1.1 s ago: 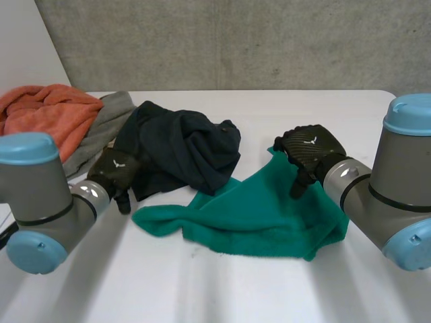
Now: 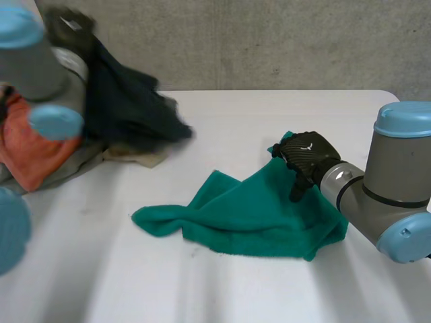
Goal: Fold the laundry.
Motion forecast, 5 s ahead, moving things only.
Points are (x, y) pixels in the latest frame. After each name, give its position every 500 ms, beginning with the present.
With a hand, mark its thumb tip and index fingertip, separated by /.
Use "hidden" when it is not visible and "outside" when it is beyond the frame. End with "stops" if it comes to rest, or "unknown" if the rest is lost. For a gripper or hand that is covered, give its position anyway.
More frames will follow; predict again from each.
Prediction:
green towel: (259, 211) (260, 210) (261, 209) (261, 198) (254, 150) (239, 115) (229, 163) (229, 164) (232, 164) (251, 170) (257, 159)
dark navy garment: (125, 103) (56, 114) (62, 126) stops
left robot hand: (86, 55)/(94, 35) (55, 75)/(65, 55) (119, 184)/(135, 147) (144, 188)/(160, 154) (133, 121)/(147, 97) (124, 109)/(138, 84) (129, 159)/(143, 138) (112, 143)/(125, 126) (94, 149)/(110, 130) (98, 159)/(114, 141) (119, 124)/(130, 109)
right robot hand: (294, 199)/(273, 154) (300, 192)/(277, 141) (311, 195)/(283, 141) (302, 186)/(270, 135) (298, 113)/(274, 76) (303, 70)/(291, 43) (288, 182)/(269, 131) (317, 183)/(293, 153) (346, 180)/(330, 161) (392, 177)/(374, 161) (381, 151)/(368, 136)

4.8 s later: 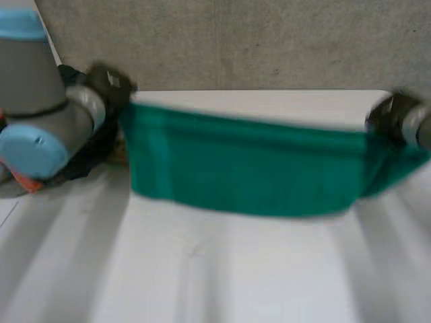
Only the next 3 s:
green towel: (259, 161) (254, 155) (248, 149) (249, 151) (251, 153) (249, 151) (249, 155)
dark navy garment: (62, 125) (68, 127) (74, 128) (81, 142) (89, 156) (89, 156) (94, 155)
left robot hand: (119, 116)/(129, 101) (120, 137)/(131, 122) (121, 159)/(133, 143) (119, 154)/(131, 139) (116, 149)/(128, 136) (114, 147)/(126, 134) (110, 175)/(124, 161)
right robot hand: (385, 147)/(370, 131) (374, 158)/(364, 143) (364, 169)/(357, 155) (365, 188)/(354, 167) (366, 208)/(350, 179) (363, 196)/(353, 171) (390, 187)/(379, 171)

